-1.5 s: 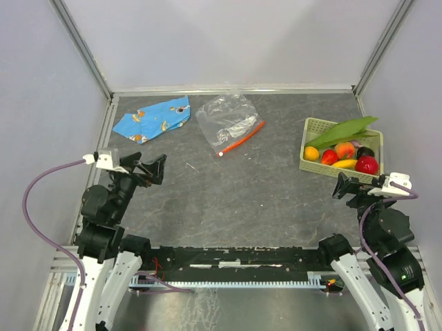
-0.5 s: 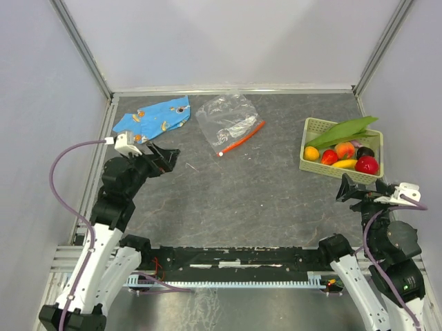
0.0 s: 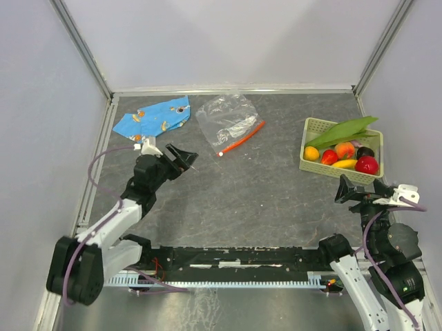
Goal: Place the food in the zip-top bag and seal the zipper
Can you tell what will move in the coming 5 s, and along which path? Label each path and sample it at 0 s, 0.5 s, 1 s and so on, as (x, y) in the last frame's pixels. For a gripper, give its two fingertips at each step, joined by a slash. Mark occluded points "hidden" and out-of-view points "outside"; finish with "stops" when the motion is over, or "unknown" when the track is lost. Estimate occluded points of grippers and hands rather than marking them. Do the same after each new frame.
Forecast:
clear zip-top bag with orange zipper: (229, 123) (229, 123) (229, 123) (226, 127) (223, 132) (220, 138) (216, 142) (213, 145) (212, 147) (213, 151) (212, 151)
robot's left gripper: (185, 164)/(197, 155) (203, 158)/(212, 150) (211, 151)/(217, 145) (218, 145)/(218, 145) (213, 149)/(213, 149) (212, 153)/(212, 153) (208, 155)/(208, 155) (208, 158)/(208, 158) (208, 162)/(208, 162) (207, 167)/(207, 167) (206, 175)/(206, 175)
robot's right gripper: (342, 173)/(372, 177) (341, 174)/(371, 176) (337, 173)/(367, 175) (319, 166)/(346, 166) (283, 155)/(304, 154) (253, 163)/(270, 158) (242, 164)/(256, 153) (239, 167)/(253, 154) (237, 166)/(250, 156) (239, 157)/(246, 151) (244, 153)/(244, 153)

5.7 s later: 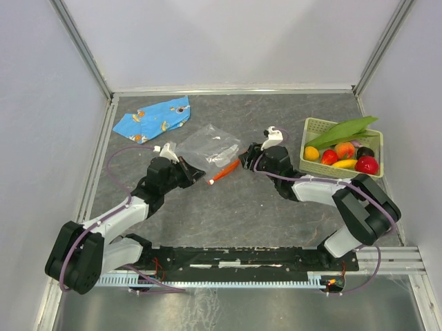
robot's left gripper: (205, 173)/(205, 173) (205, 174)/(205, 174) (205, 177)/(205, 177) (206, 181)/(206, 181) (203, 182)/(205, 182) (194, 173)/(203, 171) (213, 165)/(229, 167) (224, 167)/(239, 172) (228, 167)/(242, 172) (231, 167)/(231, 167) (228, 166)/(228, 166)
robot's right gripper: (239, 156)/(251, 155) (231, 159)/(240, 164) (230, 150)/(236, 154) (230, 144)/(232, 146) (230, 146)/(230, 146) (232, 143)/(232, 143) (237, 146)/(237, 146) (240, 151)/(240, 151) (240, 151)/(240, 151) (240, 151)/(240, 151) (239, 149)/(244, 151)

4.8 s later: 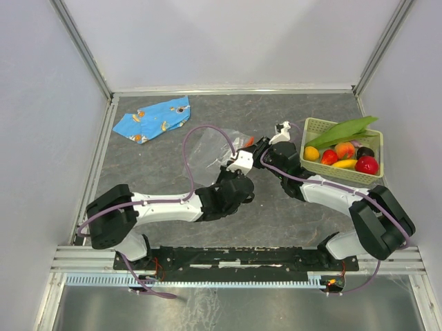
clear zip-top bag with orange zipper: (215, 156) (214, 159) (211, 159) (208, 160) (208, 155) (209, 155) (211, 157) (212, 158) (204, 158) (197, 159) (197, 159)
robot's left gripper: (230, 166)/(230, 166) (227, 165)/(227, 165) (224, 163)/(224, 163) (220, 165)/(220, 165) (214, 165)/(219, 166) (212, 157)/(219, 158) (207, 155)/(207, 155) (201, 153)/(201, 153) (201, 157)/(201, 157) (201, 161)/(201, 161) (201, 162)/(201, 162)
robot's right gripper: (239, 150)/(241, 151) (242, 147)/(249, 149) (242, 157)/(250, 161) (233, 161)/(236, 163) (234, 158)/(234, 158) (235, 156)/(235, 156) (244, 156)/(244, 156) (251, 154)/(252, 154) (242, 153)/(256, 150) (295, 133)/(317, 138) (345, 127)/(364, 141)

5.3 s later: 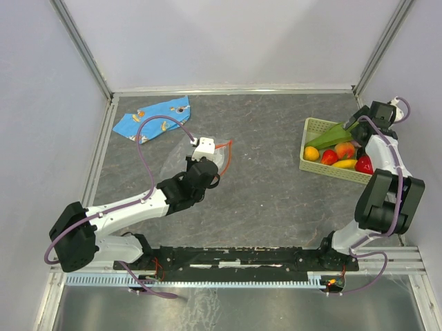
clear zip-top bag with orange zipper: (196, 159) (196, 159) (196, 159) (197, 159) (202, 158) (208, 156) (214, 154) (218, 153) (214, 155) (211, 157) (214, 161)
green leafy vegetable: (340, 134) (339, 134) (339, 133) (341, 128) (332, 121) (303, 124) (273, 128) (250, 132) (242, 139) (234, 148) (226, 159)
robot's left gripper: (201, 162)/(201, 162) (202, 162)/(202, 162) (202, 162)/(202, 162) (204, 162)/(204, 162) (207, 158)/(207, 158) (214, 155)/(214, 155) (221, 155)/(221, 155) (226, 150)/(226, 150) (226, 145)/(226, 145) (226, 144)/(226, 144) (235, 147)/(235, 147)
robot's right gripper: (349, 128)/(365, 144) (347, 125)/(358, 141) (349, 131)/(350, 132) (348, 127)/(349, 128) (335, 115)/(336, 116) (310, 112)/(311, 113) (273, 116)/(273, 116) (250, 129)/(251, 129) (242, 136)/(242, 136) (235, 145)/(236, 145) (225, 150)/(226, 150)

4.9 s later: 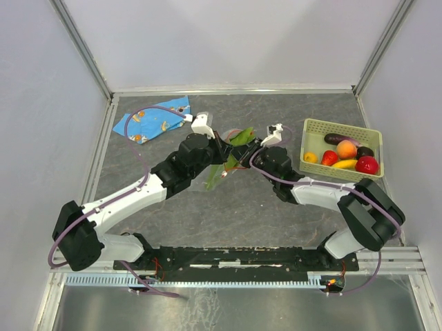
clear zip-top bag with orange zipper: (213, 159) (214, 165) (217, 175) (211, 177) (209, 178) (209, 178) (213, 175) (222, 166) (227, 159) (220, 161) (214, 164)
green leafy vegetable: (227, 156) (222, 165) (220, 176) (217, 176) (216, 177) (216, 178) (219, 175) (225, 168) (227, 164) (220, 164) (214, 167)
robot's left gripper: (232, 146)/(232, 146) (239, 151)/(239, 151) (230, 157)/(230, 157) (218, 155)/(218, 155) (220, 156)/(220, 156) (219, 157)/(219, 157) (220, 157)/(220, 157) (218, 143)/(218, 143) (214, 139)/(214, 139) (207, 134)/(207, 134) (205, 145)/(205, 145)
robot's right gripper: (229, 148)/(229, 149) (221, 153)/(222, 154) (220, 158)/(229, 159) (237, 156)/(251, 155) (239, 163)/(249, 163) (237, 158)/(245, 157) (238, 159)/(239, 159) (240, 138)/(240, 138) (255, 139)/(255, 139) (246, 141)/(246, 141) (241, 146)/(245, 145)

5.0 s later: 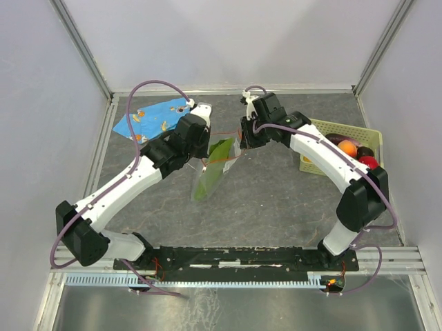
clear zip-top bag with orange zipper: (215, 164) (209, 164) (205, 162) (196, 159) (200, 163) (200, 163) (200, 163) (200, 163) (200, 165) (200, 167) (200, 169)
green leafy vegetable: (214, 167) (208, 168) (205, 167) (193, 163) (197, 167) (198, 168) (198, 168) (198, 168) (198, 169) (199, 170) (198, 174)
small yellow-orange fruit: (311, 159) (311, 159) (311, 159) (311, 158) (311, 157) (311, 158) (312, 158) (312, 157) (286, 148) (258, 138) (223, 149)
robot's left gripper: (205, 145)/(205, 145) (201, 144)/(201, 144) (193, 143)/(193, 143) (188, 139)/(188, 139) (197, 144)/(197, 144) (196, 144)/(196, 144) (196, 144)/(196, 144) (196, 144)/(196, 144) (197, 145)/(197, 145) (197, 147)/(197, 147) (199, 149)/(199, 149)
robot's right gripper: (241, 146)/(244, 145) (270, 138)/(284, 137) (300, 145)/(318, 148) (304, 148)/(323, 153) (306, 149)/(324, 155) (308, 153)/(322, 158) (301, 159)/(315, 165) (303, 157)/(316, 163) (299, 143)/(314, 147) (254, 141)/(267, 138) (215, 157)/(225, 149)

